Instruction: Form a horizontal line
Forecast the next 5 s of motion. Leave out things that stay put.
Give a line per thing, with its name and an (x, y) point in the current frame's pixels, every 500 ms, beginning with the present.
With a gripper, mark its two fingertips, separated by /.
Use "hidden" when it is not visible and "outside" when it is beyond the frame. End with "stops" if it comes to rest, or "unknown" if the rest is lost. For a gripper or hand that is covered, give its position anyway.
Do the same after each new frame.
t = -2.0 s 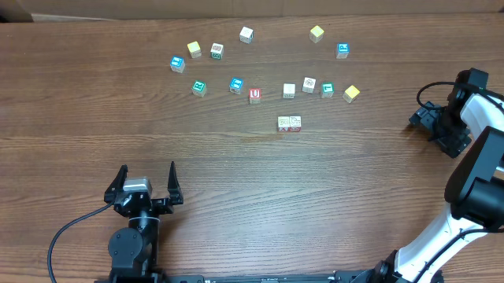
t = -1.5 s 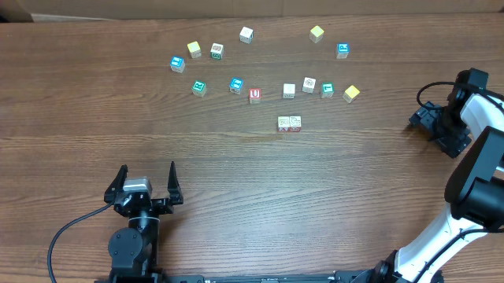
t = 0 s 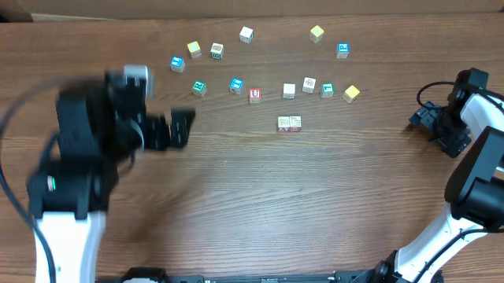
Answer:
wooden letter block with green face: (199, 89) (199, 89) (199, 89) (199, 89) (199, 89) (199, 89) (200, 89) (192, 98) stops
robot's left gripper: (144, 105)/(189, 108) (180, 54)/(183, 53) (166, 30)/(170, 30) (170, 78)/(186, 77) (183, 89)/(190, 89) (186, 85)/(192, 84) (189, 87)/(192, 86) (176, 97)/(181, 96) (170, 101)/(180, 100) (162, 113)/(185, 114) (175, 105)/(199, 105)

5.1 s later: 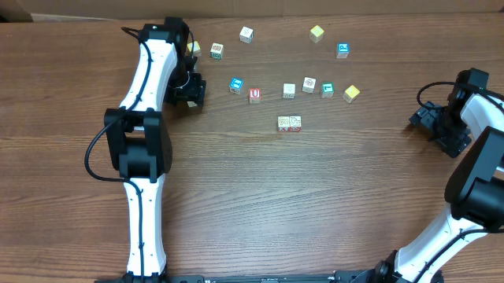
wooden letter block with green face: (193, 101) (193, 101) (193, 100) (196, 101) (203, 103) (203, 103) (203, 103) (204, 100) (209, 93) (215, 86) (242, 113)
robot's left gripper: (178, 103)/(201, 104) (184, 102)/(200, 101) (185, 100)/(199, 99) (190, 101)/(198, 100) (196, 103)/(210, 102) (196, 104)/(211, 102) (199, 102)/(208, 101) (201, 101)/(207, 100) (195, 90)/(201, 90) (209, 81)/(216, 81) (240, 114)/(246, 113)

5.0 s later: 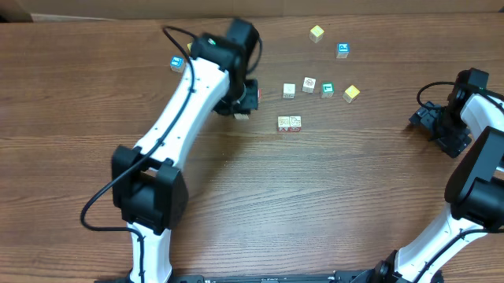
wooden letter block with green face: (242, 113) hidden hidden hidden hidden hidden hidden hidden hidden (261, 125) (261, 125)
robot's left gripper: (240, 114)/(246, 113) (260, 119)/(265, 119) (260, 116)/(266, 116) (259, 121)/(265, 121) (259, 123)/(264, 122) (257, 123)/(265, 123) (254, 123)/(267, 122) (255, 121)/(268, 120) (253, 116)/(268, 114) (242, 111)/(252, 109) (242, 119)/(244, 119)

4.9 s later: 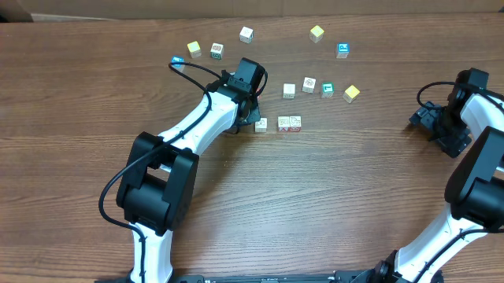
robot's left gripper: (240, 117)/(242, 116) (244, 124)/(247, 123) (250, 125)/(252, 124) (251, 125)/(253, 125) (254, 128)/(255, 128) (257, 127)/(259, 127) (255, 123)/(259, 123) (256, 121)/(260, 120) stops

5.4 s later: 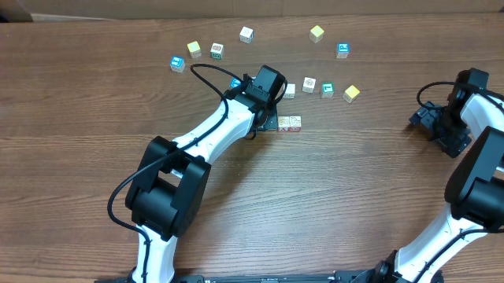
robot's left gripper: (259, 119)/(259, 119) (258, 120)/(259, 120) (259, 122)/(259, 122) (259, 121)/(259, 121) (259, 121)/(259, 121) (259, 121)/(259, 121) (260, 119)/(260, 119) (261, 118)/(262, 118) (263, 120)/(264, 120) (260, 118)/(260, 118) (266, 100)/(266, 100)

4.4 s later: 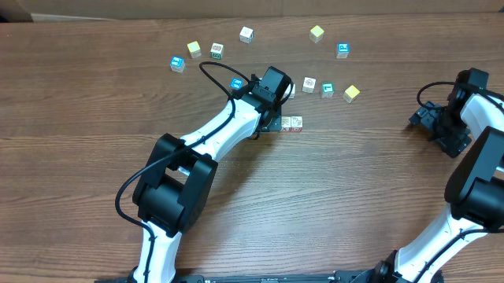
robot's left gripper: (262, 119)/(262, 119) (265, 100)/(266, 100) (268, 106)/(268, 106) (269, 110)/(269, 110) (269, 109)/(269, 109) (250, 107)/(256, 107) (219, 34)/(245, 29) (251, 52)/(277, 51) (273, 80)/(296, 80) (277, 85)/(291, 85) (277, 80)/(297, 79)

